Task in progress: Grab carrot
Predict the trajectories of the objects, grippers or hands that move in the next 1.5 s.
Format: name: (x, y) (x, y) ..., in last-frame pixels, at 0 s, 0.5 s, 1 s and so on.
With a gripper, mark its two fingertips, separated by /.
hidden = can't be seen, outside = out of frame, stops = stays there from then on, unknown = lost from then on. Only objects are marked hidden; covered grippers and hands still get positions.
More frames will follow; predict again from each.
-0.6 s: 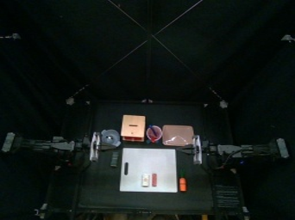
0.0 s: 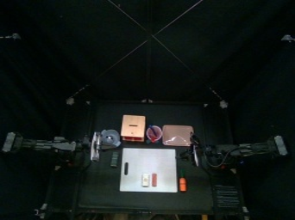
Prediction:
robot's right gripper: (177, 157)/(177, 157) (183, 172)/(185, 170) (179, 178)/(187, 175) (177, 181)/(186, 180)

